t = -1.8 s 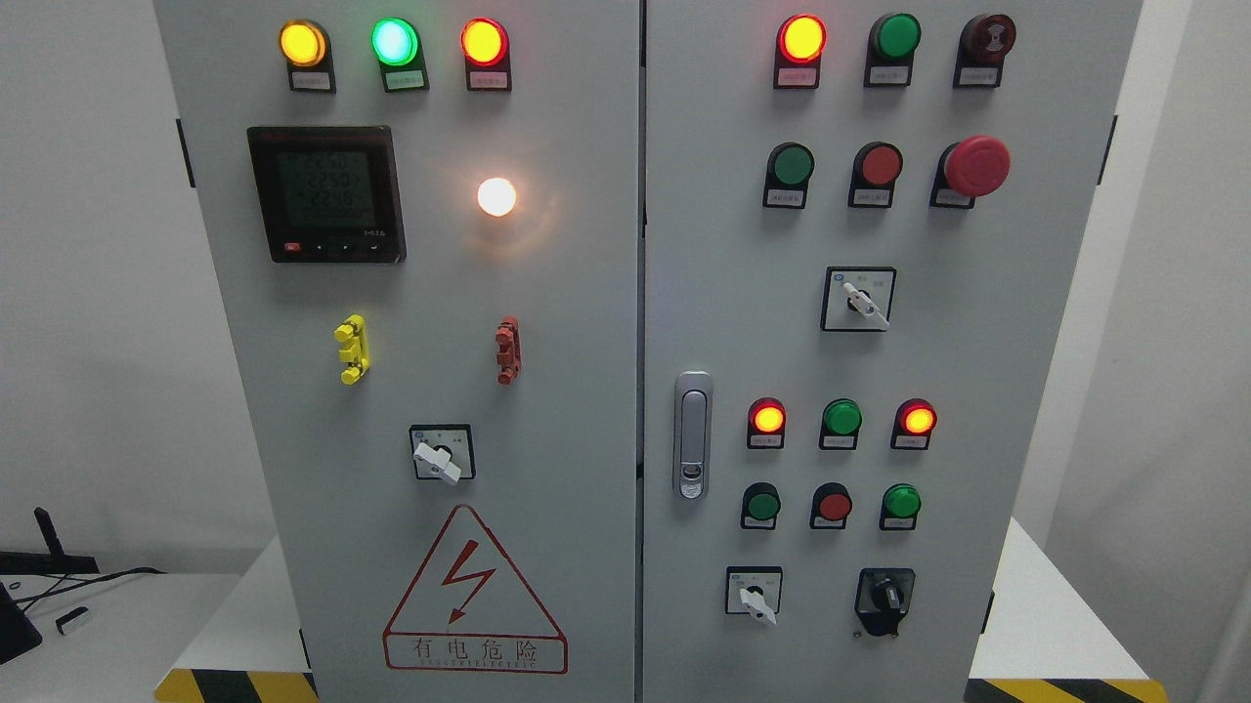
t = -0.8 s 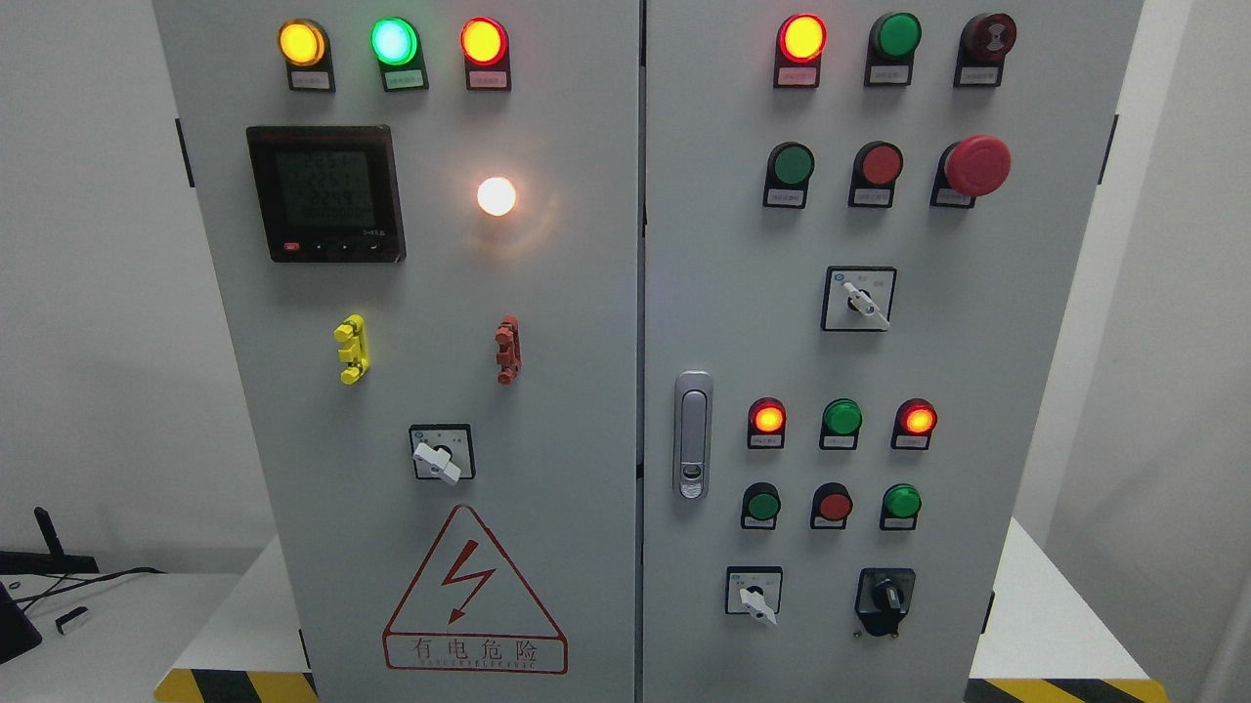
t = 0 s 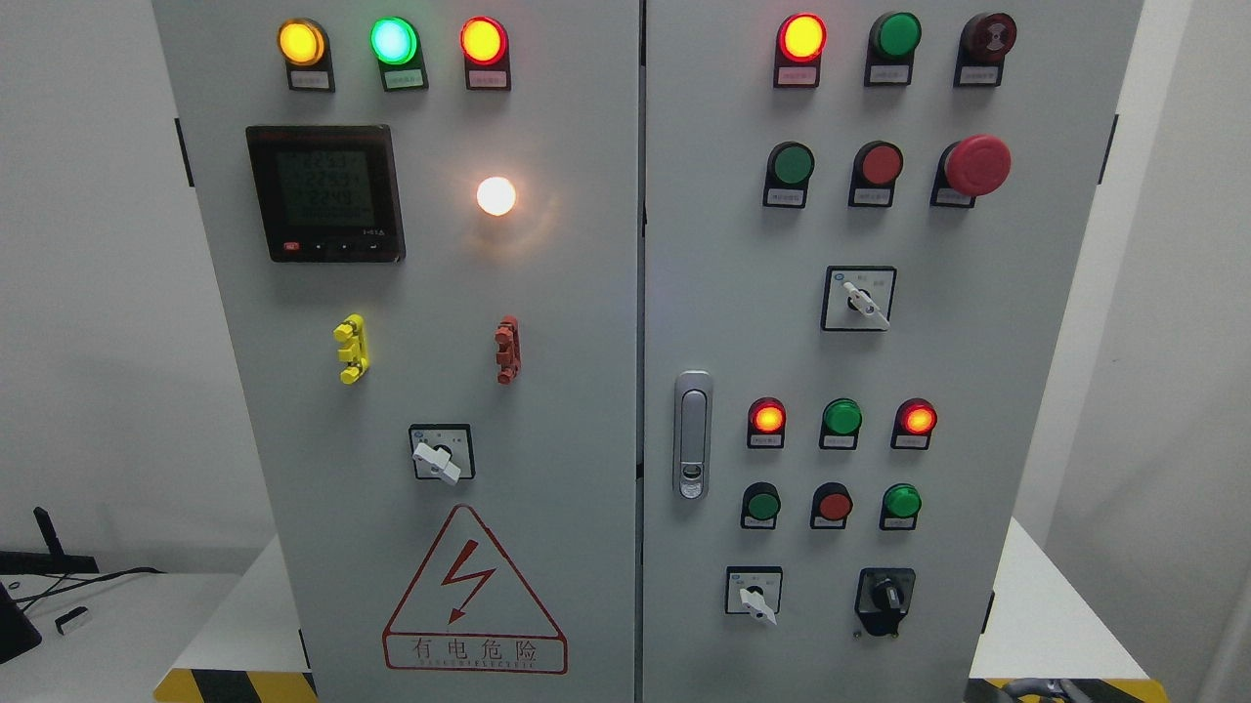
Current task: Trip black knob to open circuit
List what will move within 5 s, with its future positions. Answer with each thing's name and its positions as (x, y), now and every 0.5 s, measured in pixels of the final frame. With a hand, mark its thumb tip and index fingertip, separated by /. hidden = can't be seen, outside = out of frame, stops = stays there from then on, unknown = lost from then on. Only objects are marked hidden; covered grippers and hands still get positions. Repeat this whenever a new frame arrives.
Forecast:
right robot hand: (999, 693)/(1009, 687) (985, 662)/(993, 656) (971, 644)/(978, 638) (957, 628)/(963, 622) (944, 628)/(950, 622) (932, 633)/(938, 625) (924, 635)/(930, 627) (918, 634)/(924, 626) (905, 633)/(912, 625) (893, 633)/(901, 624) (893, 630)/(901, 621)

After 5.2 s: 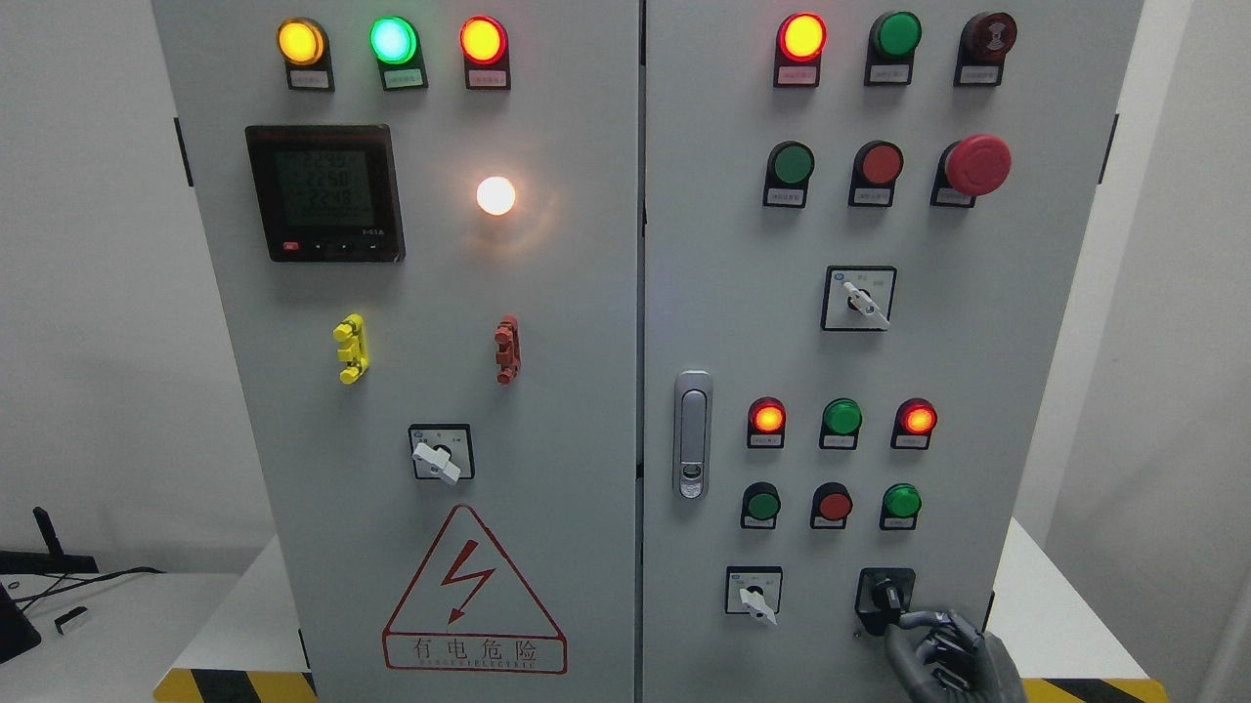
right robot hand: (893, 629)/(901, 619) (887, 627)/(897, 617) (884, 625)/(895, 615) (882, 625)/(894, 615) (872, 628)/(883, 620) (862, 631)/(874, 624) (859, 631)/(870, 626) (861, 631)/(872, 626) (870, 631)/(882, 623) stops

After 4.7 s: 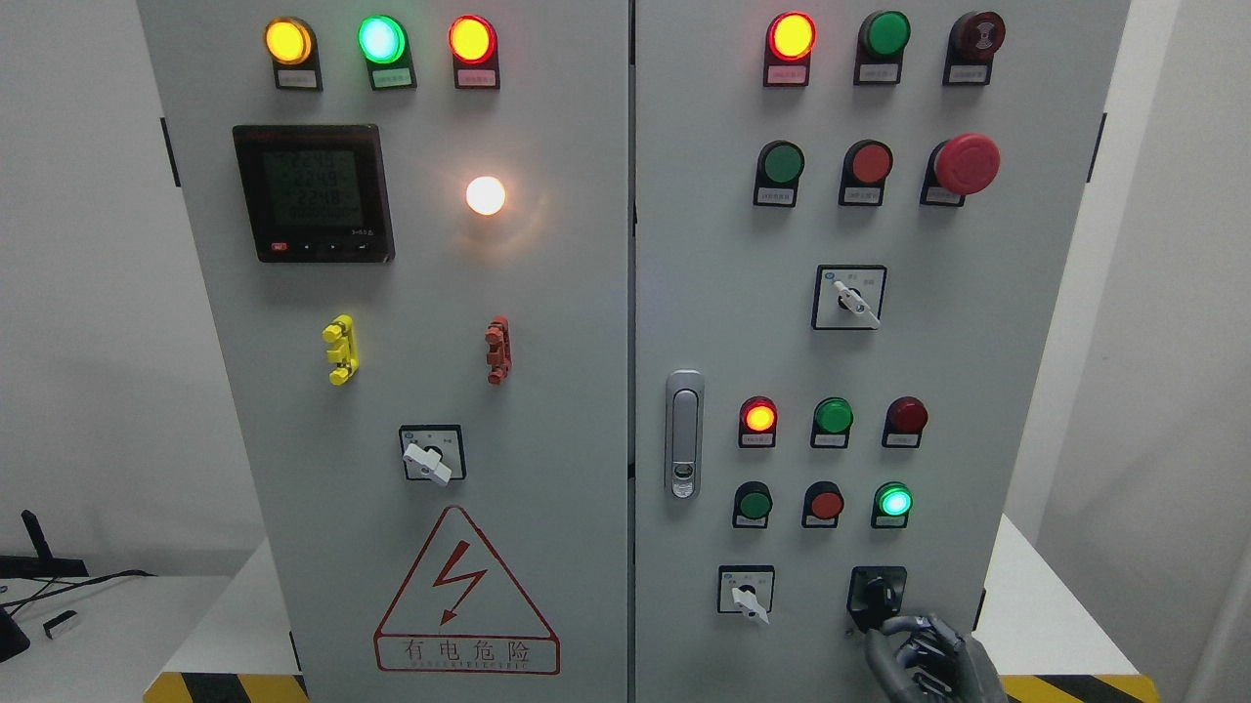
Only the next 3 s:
right robot hand: (872, 633)/(884, 625) (873, 636)/(885, 628) (874, 639)/(885, 631) (887, 641)/(897, 634) (901, 652)/(911, 646) outside outside

